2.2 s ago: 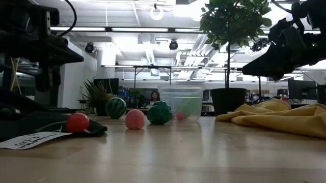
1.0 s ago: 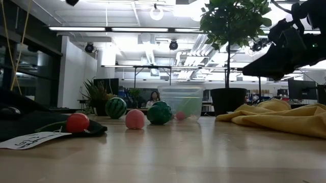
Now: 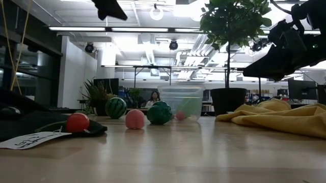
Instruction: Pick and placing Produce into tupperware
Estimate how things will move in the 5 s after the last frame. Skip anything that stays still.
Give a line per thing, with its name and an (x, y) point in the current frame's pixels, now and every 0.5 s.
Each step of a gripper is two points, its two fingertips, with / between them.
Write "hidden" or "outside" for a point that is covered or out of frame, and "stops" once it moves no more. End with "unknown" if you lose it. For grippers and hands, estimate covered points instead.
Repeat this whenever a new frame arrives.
robot's left gripper: (126, 20)/(126, 19) (135, 48)/(137, 46) (139, 59)/(139, 58) (147, 57)/(148, 56) (152, 72)/(152, 71) (143, 81)/(148, 79) (143, 81)/(149, 78) (144, 81)/(144, 80) (152, 79)/(148, 80) (165, 74)/(161, 76) (164, 81)/(161, 83)

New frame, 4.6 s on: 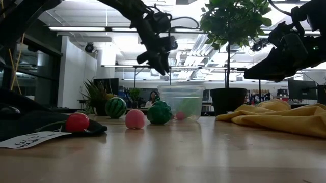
robot's left gripper: (167, 72)/(164, 75) (163, 81)/(160, 83) (162, 84)/(158, 87) (159, 89)/(155, 93) (161, 91)/(155, 94) (159, 98)/(153, 101) (156, 103)/(149, 106) (159, 102)/(152, 106) (159, 105)/(151, 109) (159, 108)/(151, 112) (158, 111)/(151, 114)

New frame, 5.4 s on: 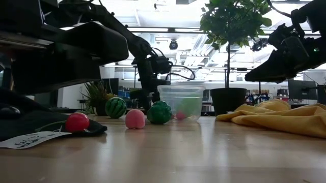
light green round fruit: hidden hidden hidden hidden hidden hidden hidden hidden (150, 76) (148, 61) (152, 49)
robot's left gripper: (158, 112)/(151, 115) (156, 112)/(150, 115) (156, 112)/(150, 115) (156, 112)/(150, 114) (156, 112)/(151, 114) (156, 112)/(151, 114) (156, 107)/(151, 109) (156, 92)/(152, 95) (152, 77)/(149, 79) (149, 63)/(147, 63) (154, 54)/(154, 51)

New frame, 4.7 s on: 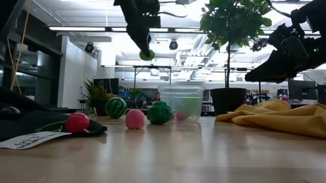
light green round fruit: (147, 55) (156, 45) (169, 37) (173, 55) (175, 66) (175, 72) (175, 74) (177, 77) (176, 96) (171, 108) (171, 108)
robot's left gripper: (150, 58)/(149, 57) (158, 51)/(158, 47) (172, 43)/(172, 38) (176, 61)/(176, 57) (179, 68)/(180, 65) (177, 78)/(177, 76) (178, 78)/(178, 76) (180, 77)/(179, 75) (181, 77)/(181, 74) (170, 64)/(168, 61) (150, 39)/(150, 34)

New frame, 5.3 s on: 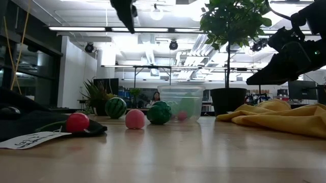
robot's left gripper: (132, 33)/(131, 30) (104, 33)/(103, 31) (70, 40)/(66, 34) (38, 43)/(25, 35) (21, 58)/(4, 52) (21, 76)/outside (29, 90)/outside (28, 101)/outside (25, 115)/outside (23, 115)/outside (27, 113)/outside

